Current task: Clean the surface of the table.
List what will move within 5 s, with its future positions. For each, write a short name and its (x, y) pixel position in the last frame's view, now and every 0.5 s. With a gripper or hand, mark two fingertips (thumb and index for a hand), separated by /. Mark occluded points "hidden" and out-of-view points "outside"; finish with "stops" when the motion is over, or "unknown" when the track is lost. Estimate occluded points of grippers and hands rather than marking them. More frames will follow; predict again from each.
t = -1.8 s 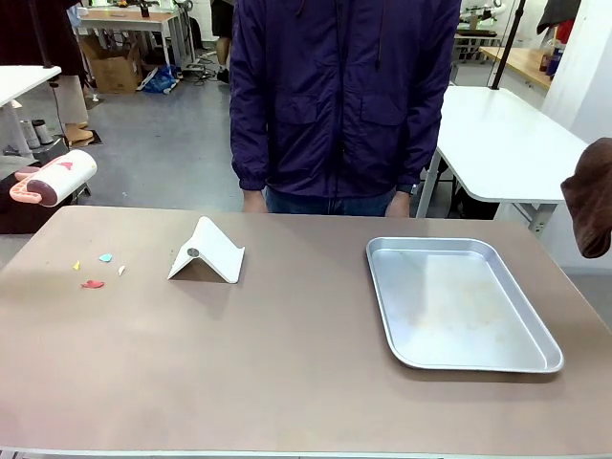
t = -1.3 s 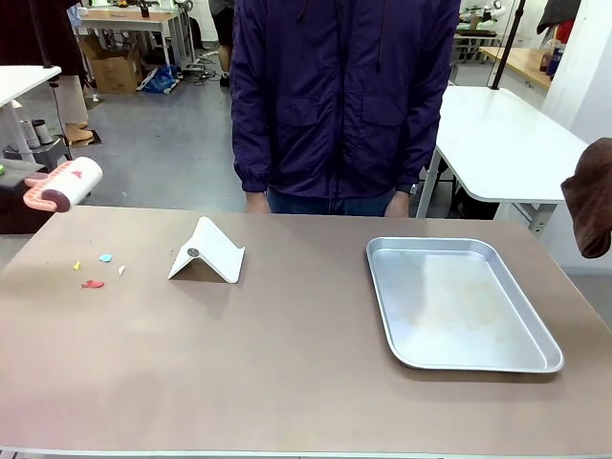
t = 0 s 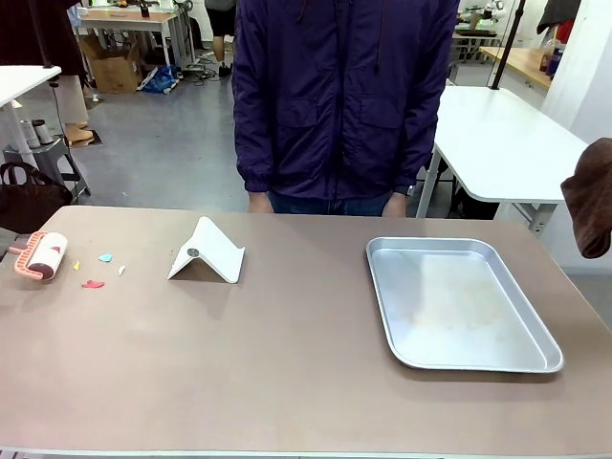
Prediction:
pink lint roller with black handle: (34, 253) (48, 254) (61, 254) (75, 254) (89, 254) (95, 248) (66, 223) (42, 215) (29, 229) stops
yellow paper scrap: (76, 265) hidden hidden (98, 248) hidden hidden hidden hidden hidden hidden hidden
blue paper scrap: (105, 257) hidden hidden hidden (115, 239) (127, 228) (95, 201) (64, 191) (40, 203) stops
red paper scrap: (93, 284) (93, 284) (93, 284) (99, 281) (121, 266) (133, 259) (98, 232) (63, 224) (34, 241) stops
hand on the right: (383, 224)/(390, 233) (382, 223)/(389, 233) (381, 222)/(388, 232) (379, 222)/(386, 231) (377, 222)/(384, 231) (375, 221)/(382, 230) stops
robot's left gripper: outside outside (15, 246)/(13, 254) (40, 256)/(37, 263) (61, 263)/(58, 269) (72, 262)/(70, 269) (38, 237)/(39, 246) outside outside stops

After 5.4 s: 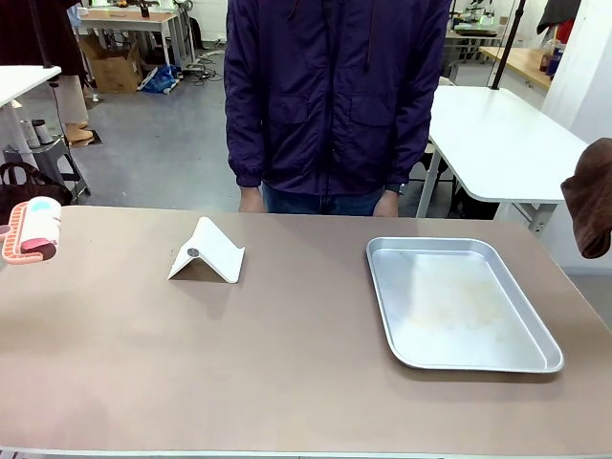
pink lint roller with black handle: (29, 231) (36, 231) (65, 227) (98, 210) (120, 217) (131, 217) (164, 213) (197, 201) (213, 201) (212, 209) (213, 217)
brown towel: (590, 195) (587, 197) (499, 208) (397, 224) (398, 224) (379, 233) (309, 254) (295, 267) (299, 263) (300, 260) (306, 257)
blue paper scrap: (40, 206) (50, 206) (99, 204) (154, 194) (177, 199) (190, 200) (222, 200) (246, 194) (253, 197) (248, 208) (246, 219)
red paper scrap: (34, 243) (43, 245) (90, 246) (149, 236) (171, 240) (185, 243) (216, 245) (241, 231) (248, 231) (243, 240) (240, 249)
robot's left gripper: outside outside outside (53, 213)/(52, 223) (85, 217)/(84, 228) (97, 217)/(96, 228) (139, 212)/(137, 220) (175, 194)/(171, 202) (194, 192)/(188, 199) (194, 199)/(187, 205) (201, 203)/(192, 208)
robot's right gripper: outside outside (497, 192)/(500, 188) (405, 210)/(407, 207) (398, 208)/(400, 205) (379, 217)/(380, 215) (304, 243)/(304, 241) (286, 259)/(286, 258) (294, 252)/(293, 250) (295, 248)/(294, 246) (302, 242)/(302, 241)

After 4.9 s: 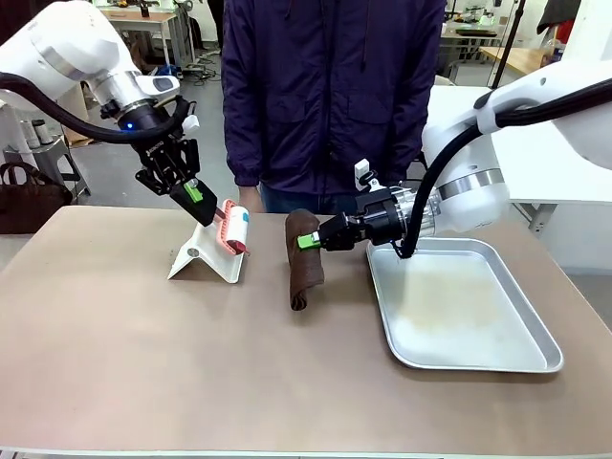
pink lint roller with black handle: (212, 215) (218, 225) (216, 230) (217, 235) (218, 238) (219, 238) (218, 239) (213, 238) stops
brown towel: (304, 258) (313, 251) (311, 253) (307, 258) (307, 260) (312, 261) (317, 262) (319, 269) (323, 272) (326, 269) (328, 275)
blue paper scrap: (246, 217) (249, 227) (244, 234) (244, 238) (245, 241) stops
red paper scrap: (239, 248) (242, 256) (237, 263) (238, 267) (238, 269) stops
robot's left gripper: (199, 202)/(190, 207) (205, 209)/(196, 213) (203, 216)/(194, 220) (205, 219)/(196, 223) (204, 220)/(195, 224) (205, 223)/(196, 227) (204, 221)/(195, 225) (210, 215)/(182, 226) (196, 200)/(159, 217) (154, 172)/(114, 192) (118, 179)/(83, 205)
robot's right gripper: (300, 245)/(299, 243) (308, 238)/(308, 237) (306, 241)/(305, 239) (297, 248)/(297, 246) (305, 243)/(304, 241) (310, 242)/(310, 240) (318, 248)/(315, 242) (326, 255)/(318, 243) (328, 259)/(315, 242) (336, 257)/(316, 250) (350, 237)/(323, 236)

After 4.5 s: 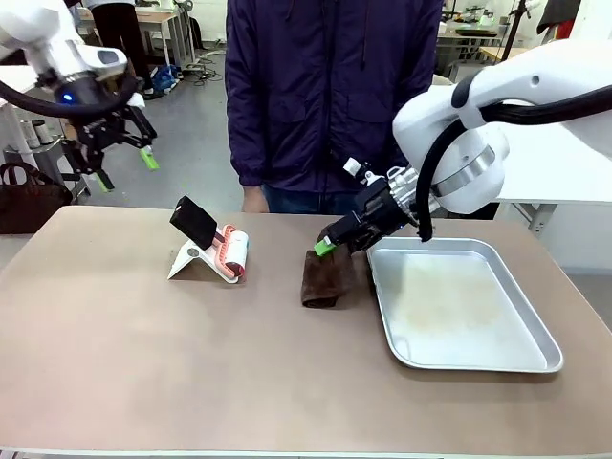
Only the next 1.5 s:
robot's left gripper: (154, 172)/(114, 192) (118, 179)/(83, 205) (95, 213)/(83, 248) (75, 219)/(81, 258)
robot's right gripper: (336, 257)/(316, 250) (350, 237)/(323, 236) (383, 242)/(362, 221) (507, 240)/(528, 196)

